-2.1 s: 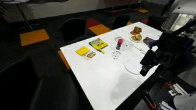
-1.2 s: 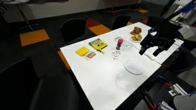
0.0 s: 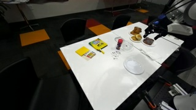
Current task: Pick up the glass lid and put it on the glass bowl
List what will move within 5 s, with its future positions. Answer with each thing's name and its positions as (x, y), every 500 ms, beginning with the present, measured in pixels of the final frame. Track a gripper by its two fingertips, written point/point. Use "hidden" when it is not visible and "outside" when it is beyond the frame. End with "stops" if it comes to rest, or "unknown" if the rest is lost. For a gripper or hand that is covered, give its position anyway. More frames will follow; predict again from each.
gripper: (154, 38)/(144, 37) (156, 34)/(146, 32) (152, 33)/(143, 31) (144, 31)/(136, 29) (142, 29)/(135, 29) (141, 30)/(134, 29) (134, 32)/(127, 31) (127, 33)/(121, 33) stops

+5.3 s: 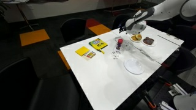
gripper: (126, 34)/(120, 33) (122, 34)/(116, 34) (124, 36)/(118, 36) (123, 37)/(117, 37) (120, 37)/(118, 37) (118, 36)/(118, 36) (119, 37)/(116, 36) (121, 36)/(115, 36) (120, 36)/(114, 36) (119, 37)/(113, 36) (118, 37)/(114, 37)

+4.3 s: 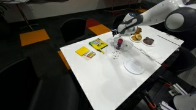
glass lid: (118, 40) (116, 40) (115, 40) (115, 40) (114, 41) (113, 40) (113, 40) (114, 38) (116, 35) (117, 37) (120, 38)
gripper: (120, 36)/(113, 36) (119, 37)/(113, 37) (117, 37)/(114, 37) (117, 38)/(111, 37) (116, 38)/(112, 38) (115, 38)/(113, 38) (115, 37)/(114, 37) (115, 36)/(114, 36) (117, 31)/(116, 31) (118, 33)/(117, 33) (124, 34)/(123, 34)

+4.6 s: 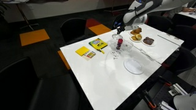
glass lid: (117, 37) (121, 38) (126, 39) (128, 39) (126, 40) (125, 41) (124, 41) (126, 43) (129, 44) stops
spice bottle with red cap: (119, 44) (121, 44) (122, 45) (123, 45) (123, 45) stops
gripper: (119, 33)/(118, 34) (125, 34)/(124, 35) (129, 36)/(128, 36) (131, 36)/(130, 36) (129, 37)/(127, 37) (127, 38)/(126, 37) (126, 38)/(125, 38) (127, 40)/(126, 40) (130, 41)/(129, 40) (132, 40)/(131, 40) (132, 40)/(130, 40)

